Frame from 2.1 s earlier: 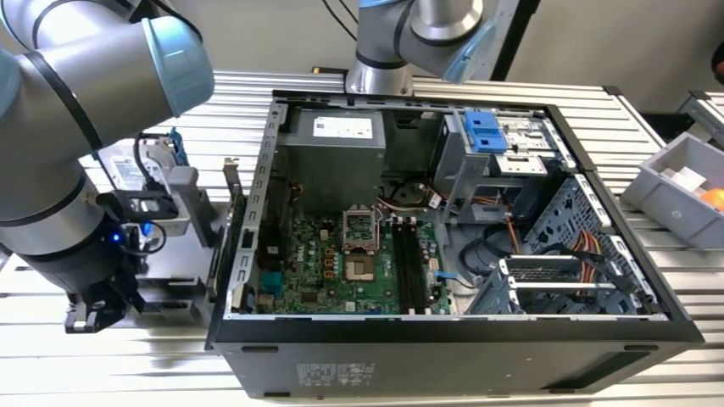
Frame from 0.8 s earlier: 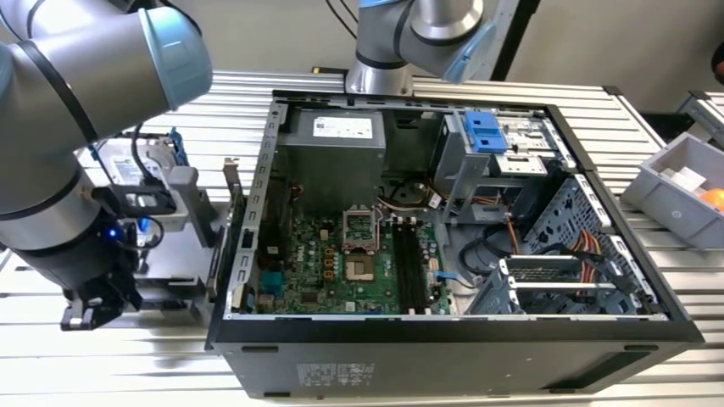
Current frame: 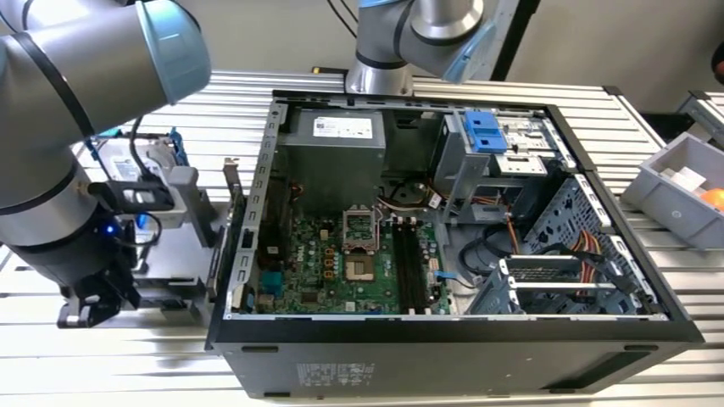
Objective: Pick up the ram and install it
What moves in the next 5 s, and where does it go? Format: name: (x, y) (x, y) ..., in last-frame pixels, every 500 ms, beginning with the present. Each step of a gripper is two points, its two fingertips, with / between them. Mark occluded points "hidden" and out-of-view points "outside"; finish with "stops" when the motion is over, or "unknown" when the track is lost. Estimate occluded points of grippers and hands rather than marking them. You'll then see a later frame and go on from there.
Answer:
RAM stick: (131, 303) (131, 302) (130, 300) (129, 300) (129, 299) (128, 298) (127, 296) (125, 295) stops

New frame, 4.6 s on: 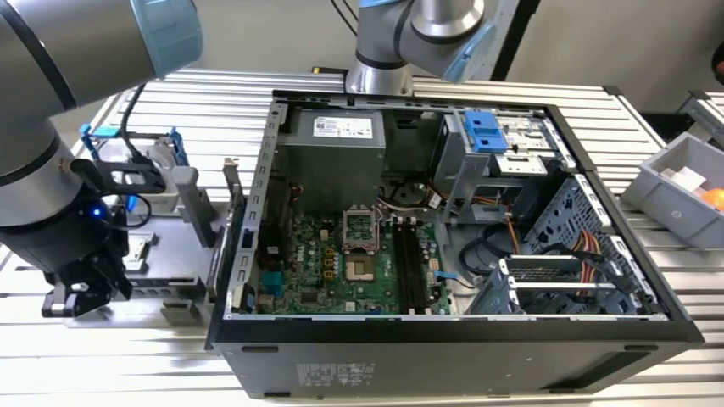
RAM stick: (123, 292) (122, 290) (120, 289) (120, 288) (118, 287) (117, 286) (116, 285) (115, 283) (113, 282) stops
gripper: (120, 295)/(120, 295) (119, 294)/(119, 294) (117, 292)/(117, 292) (117, 291)/(117, 291) (115, 290)/(115, 290) (115, 289)/(115, 289) (113, 287)/(113, 287) (112, 286)/(112, 286) stops

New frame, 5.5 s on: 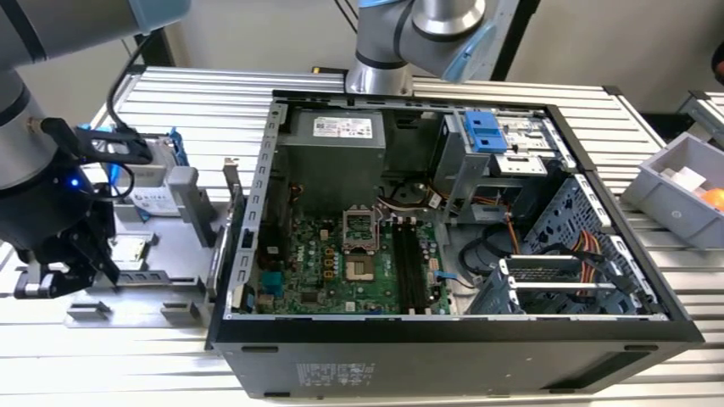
RAM stick: (110, 277) (108, 276) (106, 274) (105, 272) (104, 271) (104, 270) (103, 269) (102, 268) (101, 266) stops
gripper: (107, 280)/(107, 280) (105, 278)/(105, 278) (103, 276)/(103, 276) (102, 274)/(102, 274) (100, 273)/(100, 273) (99, 271)/(99, 271) (99, 271)/(99, 271) (98, 270)/(98, 270) (97, 269)/(97, 269) (95, 267)/(95, 267) (93, 264)/(93, 264)

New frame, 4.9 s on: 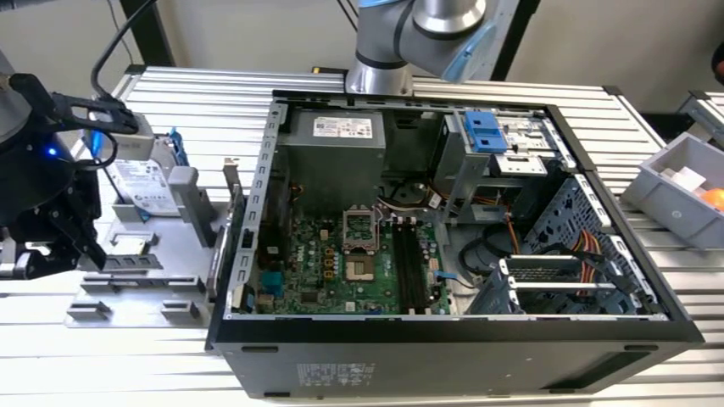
RAM stick: (98, 262) (96, 259) (94, 256) (92, 253) (89, 250) (86, 246) (83, 241) (80, 237) (76, 233) (74, 229) (71, 225)
gripper: (93, 265)/(93, 265) (91, 262)/(91, 262) (88, 259)/(88, 259) (85, 255)/(85, 255) (82, 253)/(82, 253) (80, 249)/(80, 249) (76, 245)/(76, 245) (71, 240)/(71, 240) (67, 235)/(67, 235) (65, 231)/(65, 231) (62, 227)/(62, 227)

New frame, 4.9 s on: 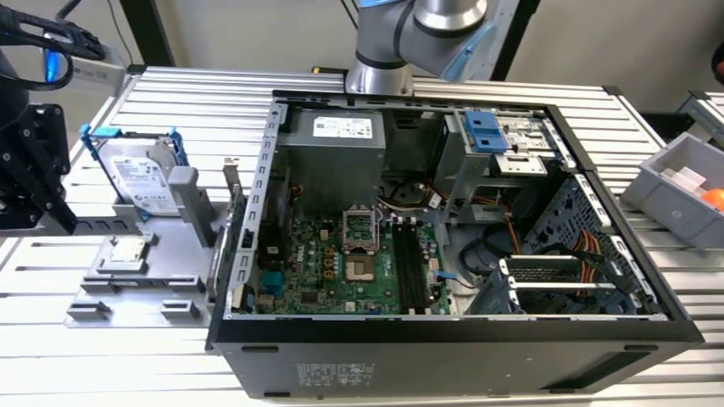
RAM stick: (71, 226) (70, 220) (69, 217) (68, 216) (69, 216) (70, 216) (75, 216) (81, 216) (89, 216) (94, 215) (99, 214)
gripper: (62, 228)/(62, 228) (58, 223)/(58, 223) (54, 219)/(54, 219) (54, 218)/(54, 218) (53, 218)/(53, 218) (55, 218)/(55, 218) (62, 218)/(62, 218) (73, 218)/(73, 218) (80, 218)/(80, 218) (87, 217)/(87, 217) (91, 216)/(91, 216)

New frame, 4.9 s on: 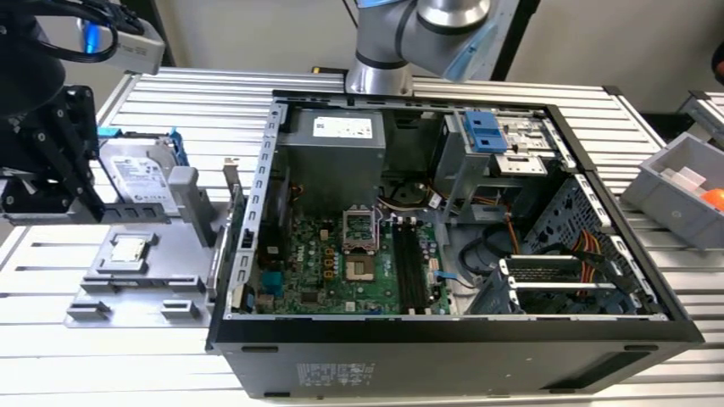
RAM stick: (97, 214) (105, 214) (115, 214) (124, 214) (132, 214) (144, 214) (155, 214) (165, 214) (174, 214) (181, 215) (187, 216)
gripper: (90, 216)/(90, 216) (99, 216)/(99, 216) (109, 216)/(109, 216) (120, 216)/(120, 216) (130, 216)/(130, 216) (143, 216)/(143, 216) (157, 216)/(157, 216) (168, 216)/(168, 216) (177, 216)/(177, 216) (184, 216)/(184, 216) (191, 216)/(191, 216)

